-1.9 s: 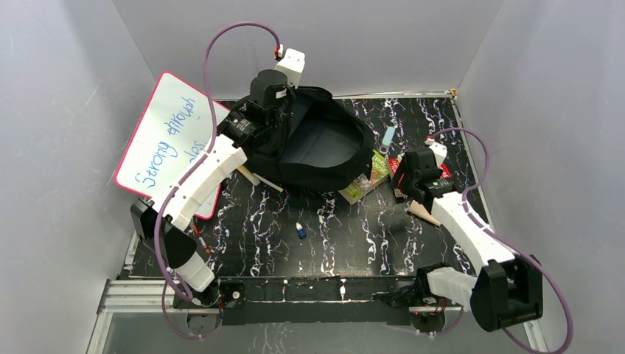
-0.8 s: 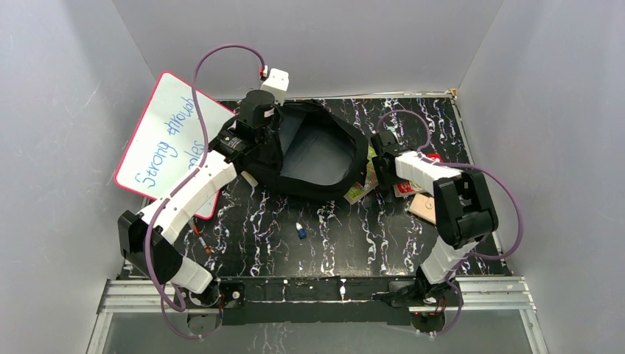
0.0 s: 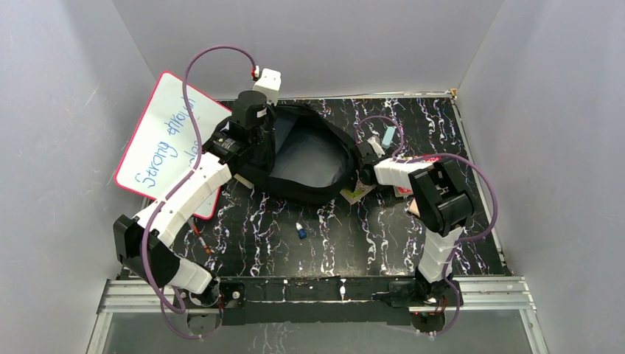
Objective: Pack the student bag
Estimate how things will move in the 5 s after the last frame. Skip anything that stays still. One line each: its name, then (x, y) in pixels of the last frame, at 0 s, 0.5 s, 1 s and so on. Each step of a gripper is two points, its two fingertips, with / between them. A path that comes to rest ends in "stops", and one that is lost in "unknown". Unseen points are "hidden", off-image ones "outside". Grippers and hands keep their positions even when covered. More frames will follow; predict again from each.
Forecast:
red book: (419, 176) (422, 174) (429, 155) (385, 126) (345, 137) (322, 149) (306, 149) (301, 139) (291, 142) (293, 144) (295, 146)
left gripper: (267, 133)/(270, 133) (267, 134)/(270, 134) (266, 135)/(270, 135) (266, 136)/(270, 136) (267, 135)/(270, 135) (268, 128)/(272, 128) (271, 119)/(274, 119) (272, 116)/(276, 116) (274, 116)/(278, 116) (273, 120)/(277, 120) (271, 124)/(275, 124)
right gripper: (365, 183)/(358, 166) (363, 184)/(355, 166) (365, 161)/(355, 135) (372, 133)/(375, 133) (354, 140)/(361, 148) (331, 148)/(338, 157) (314, 147)/(321, 156) (303, 138)/(310, 147) (296, 143)/(303, 151) (311, 148)/(319, 143) (325, 153)/(334, 135)

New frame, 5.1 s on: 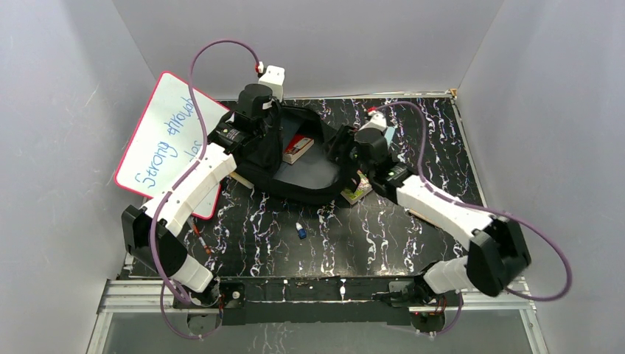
black backpack: (291, 155) (290, 155) (289, 155) (290, 155) (289, 154) (285, 143) (285, 142) (285, 142) (285, 142) (290, 149) (293, 155)
green book: (365, 175) (365, 175) (365, 175) (365, 175) (365, 175) (365, 175) (370, 186) (374, 198) (379, 210) stops
left gripper: (270, 125)/(274, 125) (263, 129)/(267, 129) (260, 131)/(264, 131) (262, 129)/(266, 129) (262, 125)/(266, 125) (258, 102)/(262, 102) (257, 100)/(261, 100) (257, 99)/(261, 99) (257, 99)/(261, 99) (275, 114)/(279, 114) (301, 140)/(312, 133)
right gripper: (328, 155)/(337, 133) (341, 148)/(346, 128) (350, 148)/(352, 127) (352, 156)/(354, 133) (358, 154)/(364, 127) (358, 136)/(365, 115) (360, 154)/(366, 137) (361, 172)/(368, 160) (362, 190)/(369, 183) (377, 194)/(387, 193) (387, 199)/(402, 211)

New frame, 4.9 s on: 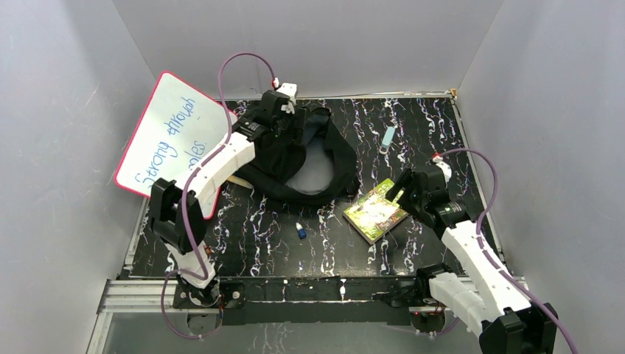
green book: (379, 210) (379, 210) (379, 210) (379, 210) (379, 210) (379, 209) (381, 207) (383, 199) (383, 191) (384, 188) (374, 180)
left gripper: (292, 136)/(303, 130) (353, 168)/(370, 149) (368, 189)/(387, 169) (368, 193)/(384, 173) (367, 198)/(380, 180) (369, 200)/(379, 181) (361, 187)/(373, 177) (361, 185)/(374, 180) (367, 185)/(376, 181) (370, 184)/(377, 181) (362, 178)/(368, 175)
right gripper: (388, 198)/(402, 208) (386, 211)/(400, 229) (384, 214)/(397, 235) (385, 213)/(396, 235) (385, 213)/(396, 235) (389, 214)/(397, 233) (393, 209)/(399, 226) (395, 202)/(402, 218) (396, 196)/(404, 215) (398, 194)/(405, 215) (401, 183)/(406, 204)

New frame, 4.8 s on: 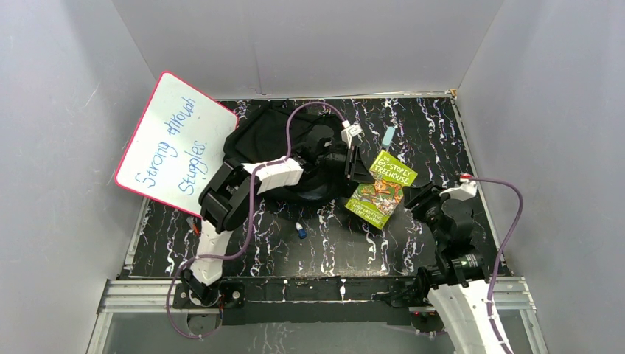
green book: (381, 190) (361, 163) (334, 176) (322, 187) (318, 189) (316, 188) (334, 172) (368, 160) (386, 163) (393, 169) (398, 174)
left gripper: (369, 185)/(375, 182) (349, 165)/(355, 161) (315, 185)/(319, 177) (306, 197)/(312, 189) (306, 198)/(312, 190) (306, 196)/(313, 188) (301, 191)/(316, 179) (300, 178)/(321, 160) (315, 173)/(334, 155) (338, 179)/(353, 163) (357, 183)/(368, 171)
right gripper: (403, 188)/(407, 206) (397, 175)/(404, 199) (376, 158)/(365, 184) (352, 156)/(350, 188) (342, 172)/(334, 194) (338, 178)/(333, 193) (352, 172)/(348, 182) (377, 162)/(374, 169) (393, 161)/(389, 168) (400, 165)/(397, 172) (406, 168)/(403, 175)

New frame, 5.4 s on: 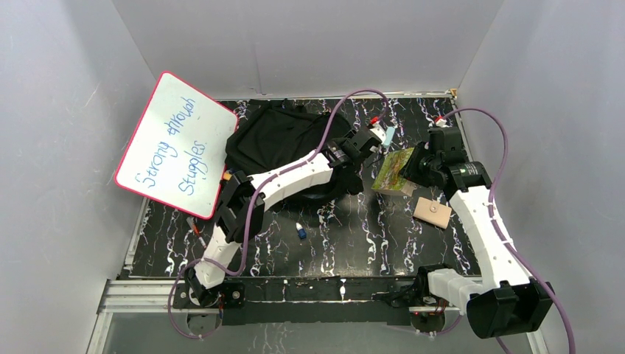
black backpack: (292, 153) (294, 155) (299, 165) (304, 161) stops
green book: (396, 171) (379, 152) (355, 154) (348, 171) (342, 160) (333, 150) hidden hidden hidden hidden hidden
left gripper: (355, 176)/(360, 173) (345, 150)/(349, 148) (335, 133)/(339, 132) (345, 123)/(349, 122) (346, 125)/(350, 124) (346, 126)/(350, 125) (348, 127)/(351, 126) (350, 131)/(354, 130) (348, 133)/(352, 132) (343, 133)/(347, 132) (340, 134)/(344, 133)
right gripper: (403, 167)/(400, 174) (384, 155)/(390, 162) (360, 156)/(366, 164) (356, 172)/(362, 181) (348, 160)/(355, 169) (339, 148)/(346, 157) (329, 144)/(335, 153) (323, 143)/(329, 153) (328, 146)/(337, 147) (338, 150)/(352, 137) (343, 160)/(354, 133)

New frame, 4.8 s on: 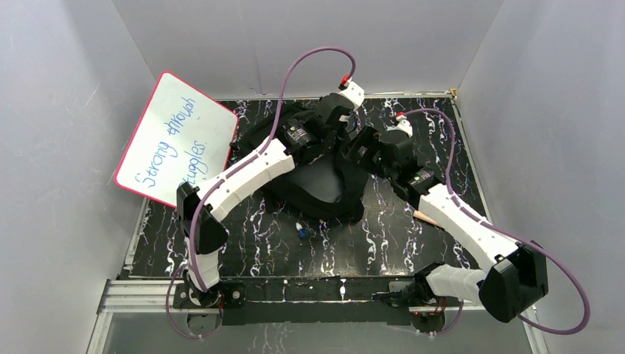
black backpack: (305, 162) (305, 162) (305, 162) (305, 162) (305, 162) (311, 149) (317, 132) (323, 139) (329, 152) (334, 162) (336, 163)
green book: hidden hidden hidden hidden hidden (309, 141) (312, 133) (320, 140) (330, 150) (337, 158) hidden
left gripper: (340, 134)/(344, 133) (339, 135)/(343, 134) (339, 136)/(343, 135) (339, 136)/(343, 135) (338, 135)/(342, 134) (326, 110)/(330, 109) (322, 94)/(326, 93) (320, 107)/(324, 106) (318, 126)/(322, 125) (318, 139)/(321, 138) (323, 132)/(327, 131)
right gripper: (345, 154)/(361, 131) (346, 156)/(355, 129) (351, 150)/(356, 123) (348, 148)/(353, 124) (345, 142)/(347, 134) (349, 123)/(350, 118) (357, 106)/(358, 101) (363, 115)/(364, 110) (368, 130)/(370, 125) (374, 138)/(378, 136) (383, 120)/(395, 130)

